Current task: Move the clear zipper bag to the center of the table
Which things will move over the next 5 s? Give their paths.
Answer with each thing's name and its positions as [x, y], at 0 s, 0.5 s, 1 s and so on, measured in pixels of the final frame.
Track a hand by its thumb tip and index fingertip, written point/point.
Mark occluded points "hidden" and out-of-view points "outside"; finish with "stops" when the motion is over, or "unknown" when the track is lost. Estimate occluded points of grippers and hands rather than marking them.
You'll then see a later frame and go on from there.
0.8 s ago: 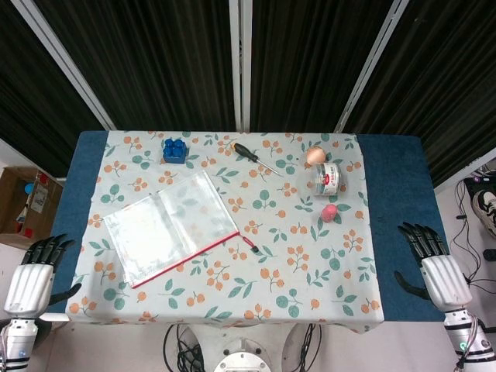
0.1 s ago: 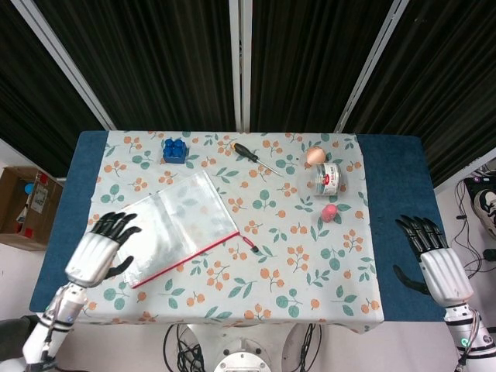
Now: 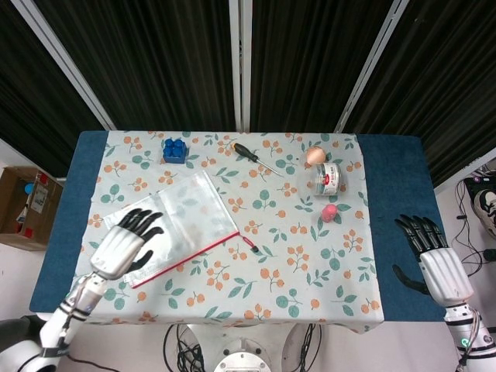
clear bag with red zipper: [170, 227] [170, 227] [170, 227] [170, 227] [170, 227] [170, 227] [170, 226] [154, 229] [145, 232] [143, 239] [143, 240]
left robot hand: [152, 251]/[163, 231] [214, 246]/[225, 232] [251, 244]/[262, 233] [251, 244]/[262, 232] [250, 243]/[260, 230] [247, 240]/[257, 228] [236, 228]/[240, 217] [189, 226]/[190, 218] [167, 233]/[165, 226] [167, 239]/[167, 233] [167, 239]/[165, 233]
right robot hand: [393, 266]/[395, 220] [397, 267]/[398, 222] [400, 268]/[401, 222] [401, 267]/[403, 221] [401, 266]/[404, 221] [400, 266]/[402, 221] [385, 255]/[383, 209] [325, 239]/[305, 196] [245, 233]/[215, 202] [201, 243]/[177, 220] [189, 242]/[169, 224]

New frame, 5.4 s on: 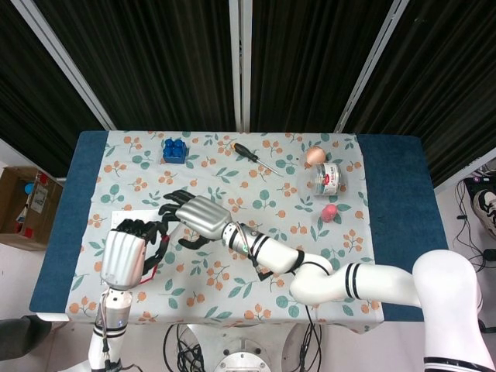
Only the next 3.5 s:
clear bag with red zipper: [143, 241] [146, 240] [157, 233] [173, 224] [186, 217] [197, 219] [223, 229] [236, 235]
left robot hand: [166, 239]/[164, 232] [163, 241]/[162, 234] [168, 245]/[166, 239] [163, 249]/[161, 242] [148, 250]/[147, 243] [140, 250]/[138, 234] [121, 251]/[113, 212] [77, 256]/[63, 215]
right robot hand: [179, 241]/[164, 226] [173, 232]/[165, 224] [177, 219]/[172, 214] [194, 212]/[190, 208] [217, 208]/[212, 205] [229, 214]/[224, 210] [264, 248]/[244, 224] [319, 248]/[304, 205]

